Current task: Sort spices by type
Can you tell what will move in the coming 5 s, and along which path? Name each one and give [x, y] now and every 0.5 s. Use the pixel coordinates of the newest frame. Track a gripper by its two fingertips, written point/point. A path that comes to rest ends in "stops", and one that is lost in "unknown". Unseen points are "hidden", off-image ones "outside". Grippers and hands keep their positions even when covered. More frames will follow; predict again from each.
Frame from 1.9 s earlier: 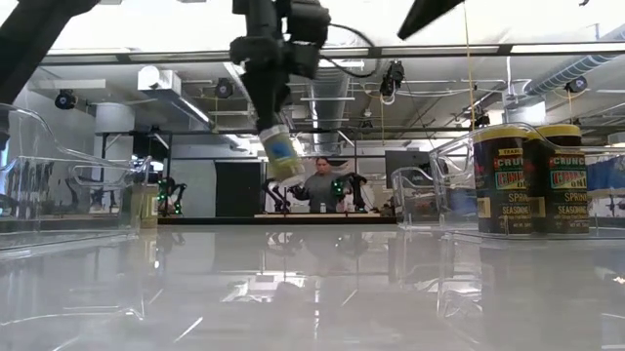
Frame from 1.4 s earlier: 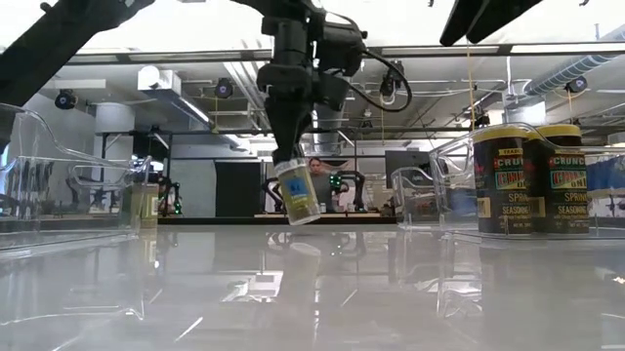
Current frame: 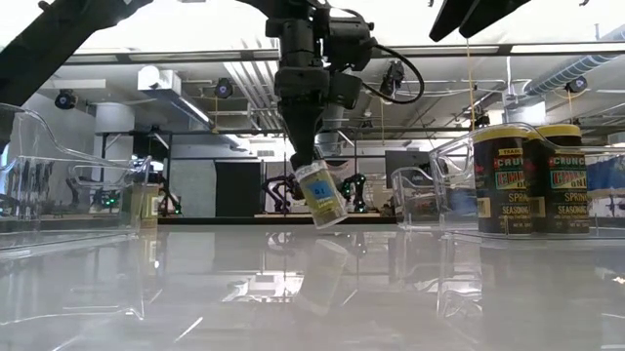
green-label spice jar with black cap: [318, 190] [317, 194] [317, 194] [317, 194] [317, 194] [317, 194] [317, 194] [324, 180] [348, 128] [412, 141] [420, 173]
robot's left gripper: [307, 169]/[306, 164] [309, 169]/[309, 163] [290, 114]/[287, 102] [271, 58]/[267, 44] [257, 90]/[251, 80] [248, 88]/[242, 76] [244, 77]/[237, 65] [234, 102]/[226, 92] [224, 121]/[210, 108] [239, 142]/[235, 137] [258, 146]/[253, 141]
robot's right gripper: [463, 37]/[436, 40] [464, 36]/[434, 40] [389, 40]/[379, 45] [298, 107]/[324, 110] [296, 149]/[333, 151] [293, 164]/[333, 167] [300, 172]/[338, 175] [308, 172]/[330, 174] [333, 93]/[347, 95] [398, 122]/[404, 121] [411, 151]/[414, 155]

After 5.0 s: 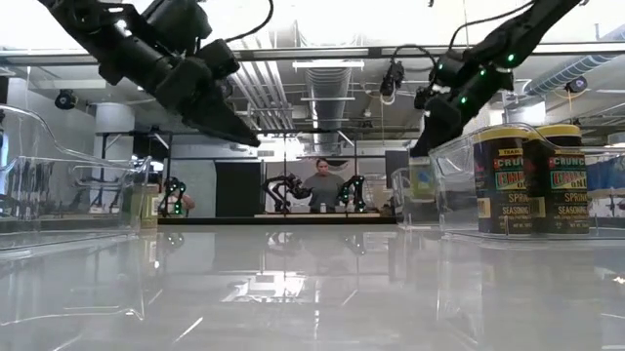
green-label spice jar with black cap: [421, 175] [418, 188] [422, 192] [424, 193] stops
robot's left gripper: [260, 144]/[255, 138] [265, 136]/[261, 128] [265, 138]/[261, 130] [264, 140]/[260, 132] [264, 140]/[260, 132] [264, 140]/[260, 132] [264, 139]/[261, 131] [264, 139]/[261, 130] [267, 134]/[263, 126] [267, 135]/[263, 127] [272, 126]/[269, 117]
robot's right gripper: [411, 154]/[413, 158] [410, 167]/[408, 171] [413, 173]/[412, 175] [413, 174]/[412, 175] [414, 174]/[413, 175] [413, 173]/[412, 175] [412, 172]/[412, 175] [412, 164]/[413, 167] [405, 162]/[410, 163] [407, 158]/[412, 157] [403, 163]/[411, 160]

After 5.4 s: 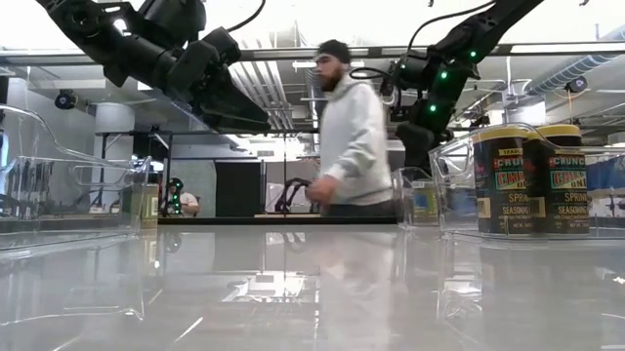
green-label spice jar with black cap: [146, 200] [146, 200] [146, 200] [146, 200] [146, 200] [146, 200] [146, 200] [146, 200] [145, 200] [162, 193] [227, 162]
robot's left gripper: [271, 128]/[268, 119] [269, 131]/[266, 122] [269, 131]/[266, 123] [266, 130]/[266, 121] [192, 154]/[201, 154] [160, 166]/[170, 171] [151, 164]/[151, 171] [148, 175]/[144, 181] [140, 186]/[137, 193] [146, 191]/[147, 193] [228, 149]/[219, 150]
robot's right gripper: [406, 174]/[414, 171] [414, 171]/[422, 169] [404, 160]/[414, 162] [389, 116]/[398, 121] [403, 74]/[405, 85] [417, 62]/[410, 78] [420, 63]/[411, 81] [420, 66]/[413, 83] [426, 77]/[417, 94] stops

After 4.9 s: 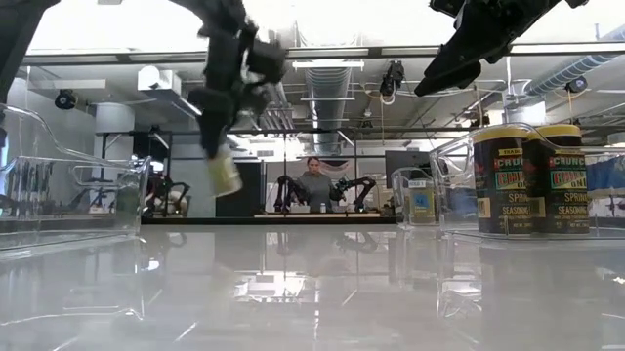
green-label spice jar with black cap: [222, 166] [248, 146] [262, 167] [280, 179] [300, 188] [313, 191] [336, 181] [336, 191] [335, 192] [341, 192] [346, 192]
robot's left gripper: [215, 158]/[211, 158] [258, 137]/[234, 142] [275, 152]/[248, 156] [298, 175]/[268, 178] [326, 169]/[291, 178] [325, 168]/[292, 178] [338, 151]/[311, 162] [338, 152]/[312, 163] [341, 152]/[315, 163] [339, 152]/[310, 165] [360, 144]/[332, 161]
robot's right gripper: [426, 78]/[417, 92] [426, 79]/[417, 92] [434, 77]/[425, 90] [471, 73]/[461, 86] stops

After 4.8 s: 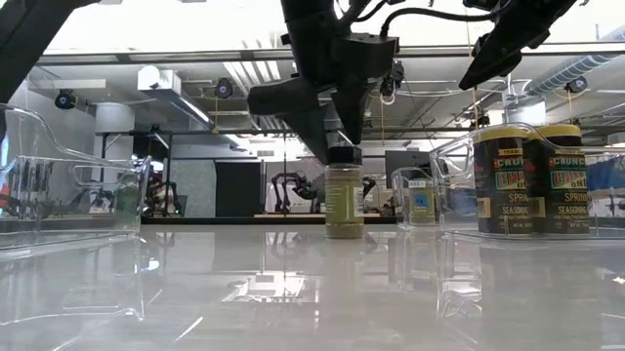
robot's left gripper: [355, 144]/[327, 162] [361, 144]/[331, 161] [371, 141]/[336, 160] [379, 128]/[355, 144] [319, 79]/[309, 73] [285, 55]/[274, 50] [265, 73]/[248, 70] [262, 98]/[244, 103] [268, 131]/[250, 141] [276, 124]/[260, 133] [276, 132]/[260, 141]
robot's right gripper: [470, 73]/[462, 87] [470, 74]/[462, 87] [470, 74]/[462, 87] [470, 69]/[462, 83] [418, 82]/[415, 95] [347, 86]/[364, 98] [345, 107]/[385, 114] [329, 146]/[380, 150] [333, 150]/[384, 154] [335, 162]/[376, 165] [338, 166]/[367, 168]

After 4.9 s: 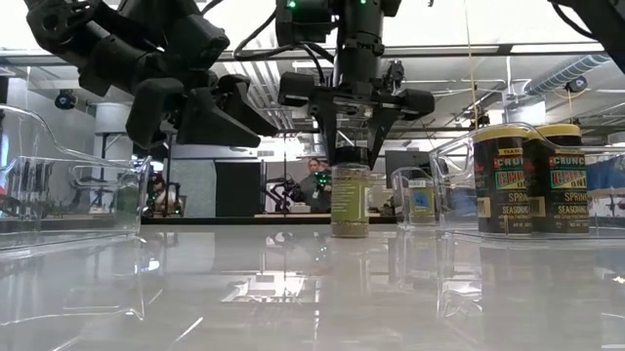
green-label spice jar with black cap: [351, 192] [332, 163] [384, 137] [407, 117] [448, 148] [455, 178] [453, 181] [452, 186] [451, 190] stops
robot's left gripper: [276, 133]/[260, 142] [273, 136]/[256, 145] [271, 135]/[254, 142] [280, 124]/[274, 131] [285, 112]/[282, 116] [284, 114]/[282, 118] [292, 101]/[293, 104] [290, 111]/[293, 115] stops
robot's right gripper: [338, 166]/[368, 168] [325, 135]/[344, 142] [392, 113]/[377, 114] [416, 95]/[396, 96] [459, 124]/[438, 124] [460, 149]/[441, 149] [460, 160]/[442, 161] [459, 167]/[442, 168] [457, 172]/[440, 173] stops

